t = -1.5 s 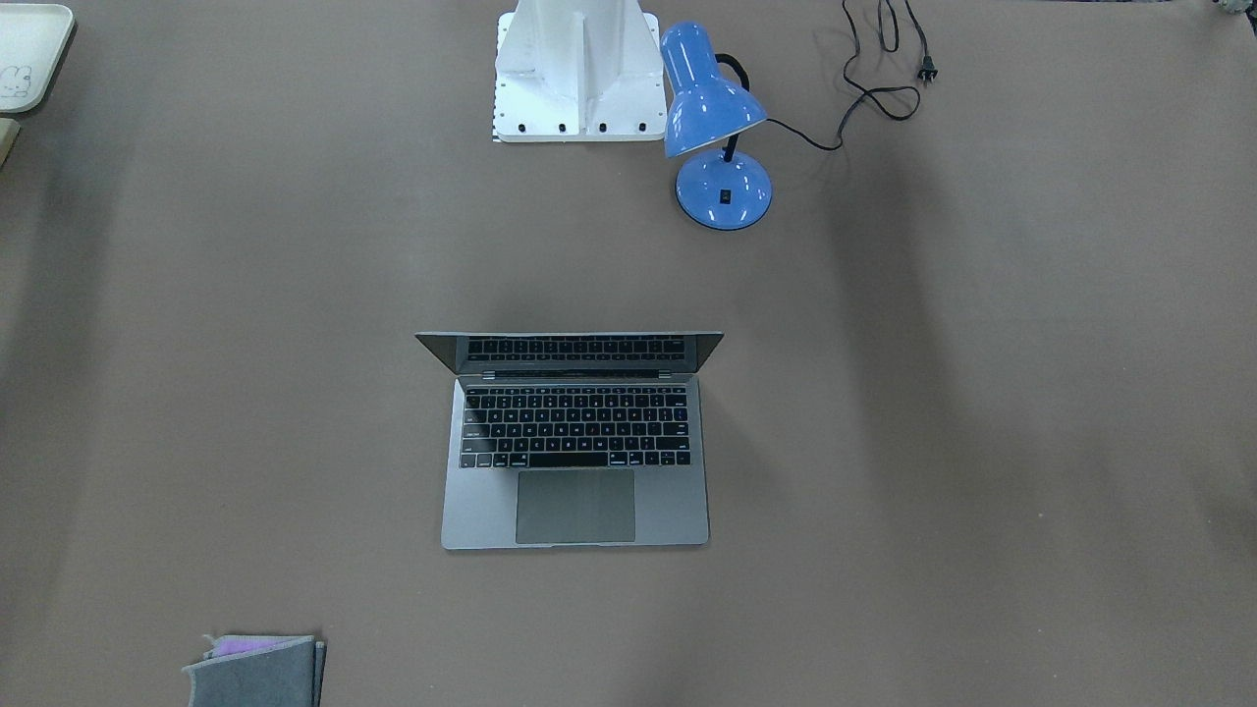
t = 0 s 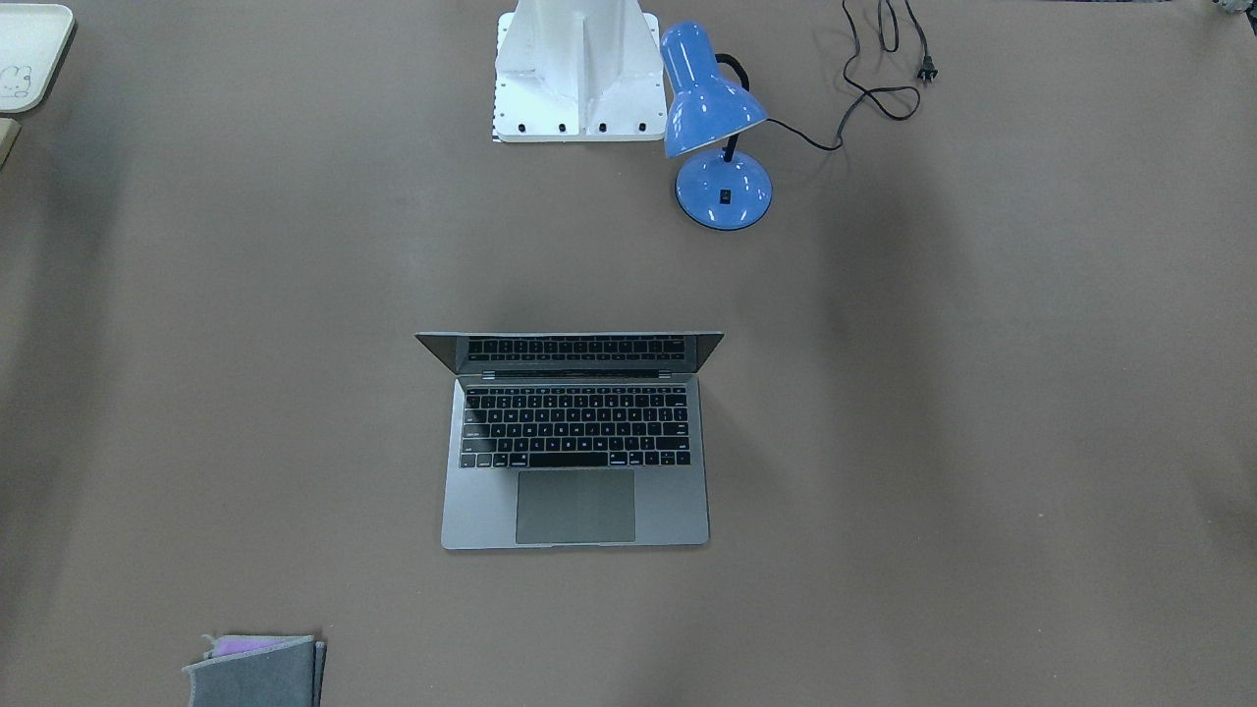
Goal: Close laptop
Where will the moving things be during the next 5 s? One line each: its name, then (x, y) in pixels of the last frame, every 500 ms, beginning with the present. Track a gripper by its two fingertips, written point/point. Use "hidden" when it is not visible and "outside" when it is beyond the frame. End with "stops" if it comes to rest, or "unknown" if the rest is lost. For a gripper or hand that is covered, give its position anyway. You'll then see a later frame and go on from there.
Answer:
robot's left gripper: outside outside (1225, 342)/(1139, 294) (1088, 347)/(1014, 302) (962, 347)/(898, 308) (847, 317)/(825, 304) (730, 284)/(730, 284) (682, 272)/(682, 272) (658, 271)/(658, 271) (654, 290)/(654, 290) (658, 307)/(658, 307)
robot's right gripper: outside outside outside (37, 313)/outside (180, 306)/(116, 313) (263, 285)/(258, 285) (336, 255)/(336, 255) (389, 249)/(389, 249) (412, 252)/(412, 252) (415, 279)/(415, 279) (421, 295)/(421, 295)

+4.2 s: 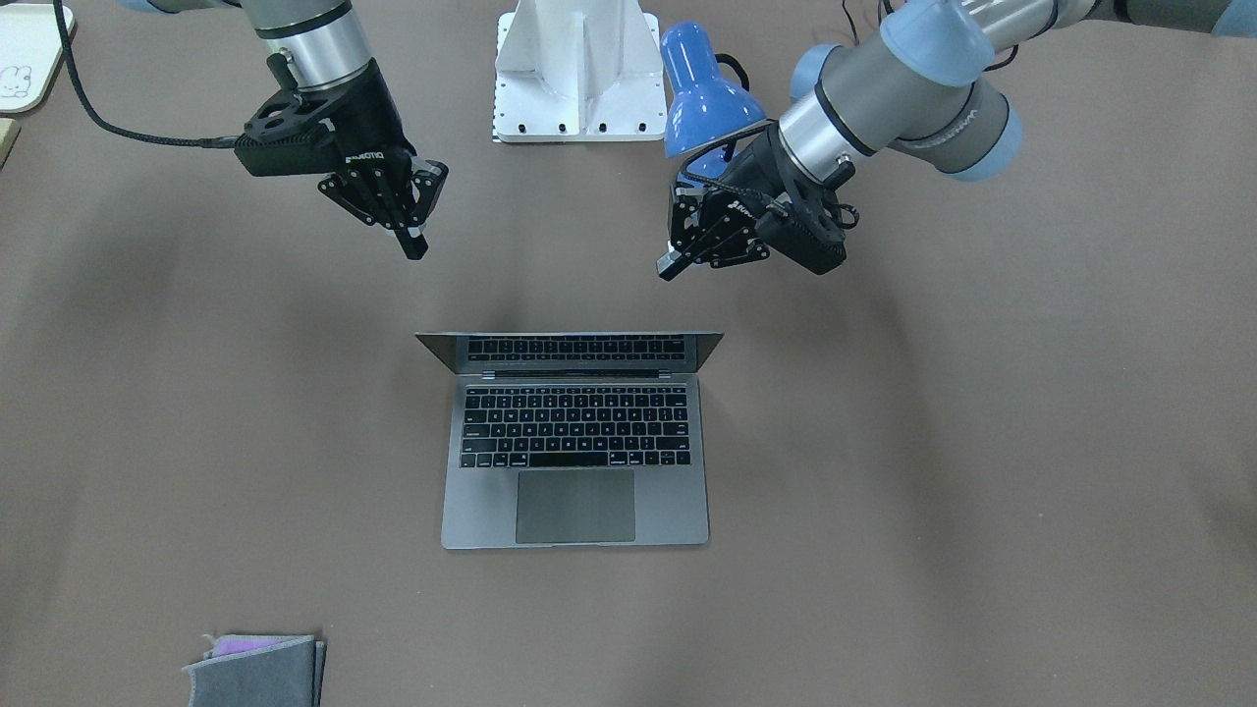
robot's left gripper: (656, 277)/(656, 277) (653, 295)/(653, 295) (665, 316)/(665, 316) (679, 335)/(679, 335) (684, 357)/(684, 357) (686, 366)/(686, 366) (681, 375)/(681, 375) (682, 410)/(682, 410) (686, 457)/(686, 457) (687, 507)/(687, 507) (703, 538)/(703, 538)
robot's right gripper: (415, 261)/(415, 261) (417, 288)/(417, 288) (423, 296)/(423, 296) (425, 303)/(425, 303) (437, 319)/(437, 319) (423, 363)/(423, 363) (436, 390)/(436, 390) (456, 423)/(456, 423) (458, 458)/(458, 458) (463, 489)/(463, 489) (468, 518)/(468, 518)

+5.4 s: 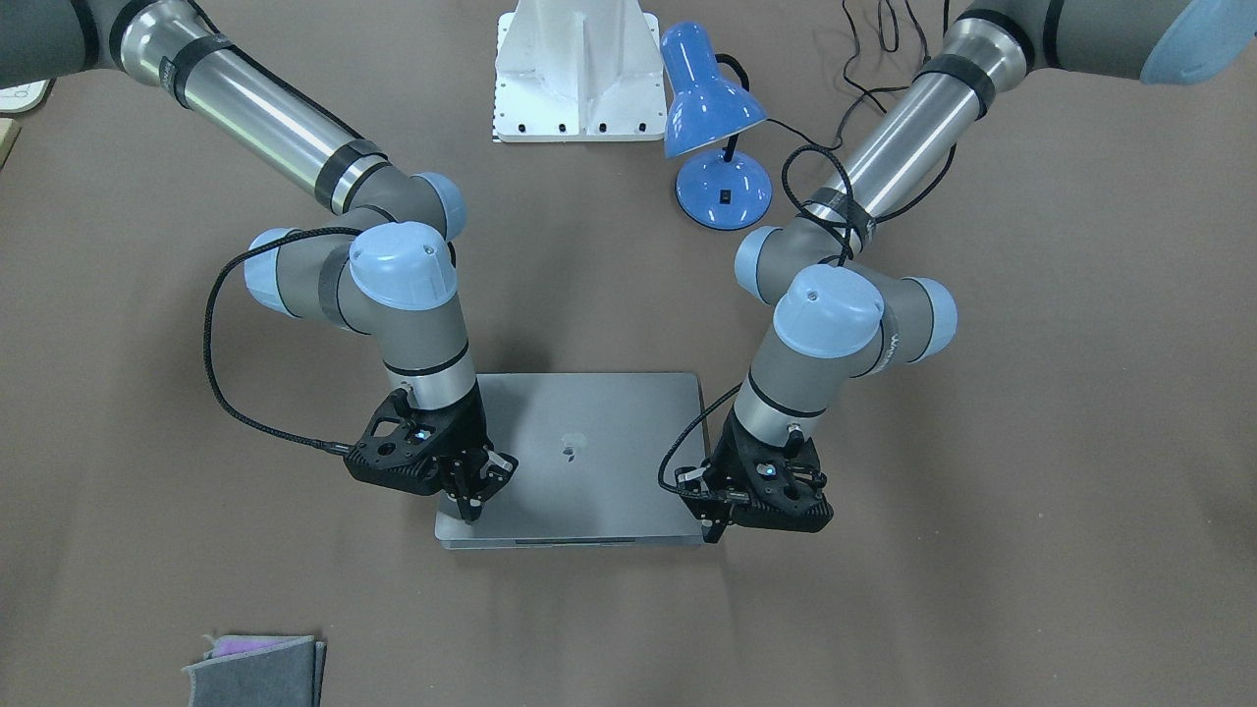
robot's left gripper: (704, 544)/(704, 544) (701, 540)/(701, 540) (691, 534)/(691, 534) (692, 534)/(692, 534) (668, 528)/(668, 528) (682, 467)/(682, 467) (833, 379)/(833, 379) (1071, 351)/(1071, 351) outside/(1222, 306) outside outside
robot's right gripper: (472, 525)/(472, 525) (476, 528)/(476, 528) (475, 528)/(475, 528) (476, 529)/(476, 529) (484, 519)/(484, 519) (380, 450)/(380, 450) (202, 385)/(202, 385) outside outside outside outside

